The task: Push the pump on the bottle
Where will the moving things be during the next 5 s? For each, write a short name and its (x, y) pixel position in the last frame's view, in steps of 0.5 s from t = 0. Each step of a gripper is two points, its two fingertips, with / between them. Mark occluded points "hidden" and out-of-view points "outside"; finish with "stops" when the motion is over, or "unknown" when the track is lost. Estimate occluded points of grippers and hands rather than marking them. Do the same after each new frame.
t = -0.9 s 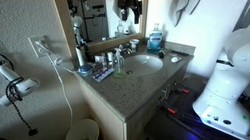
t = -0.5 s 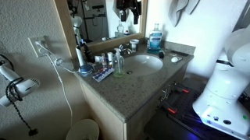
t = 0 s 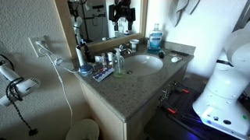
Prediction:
gripper: (129, 30)/(117, 30) (124, 35)/(111, 36) (120, 40)/(113, 40) (117, 42)/(117, 42) (117, 46)/(117, 46) (117, 48)/(117, 48) (118, 49)/(117, 49) stops

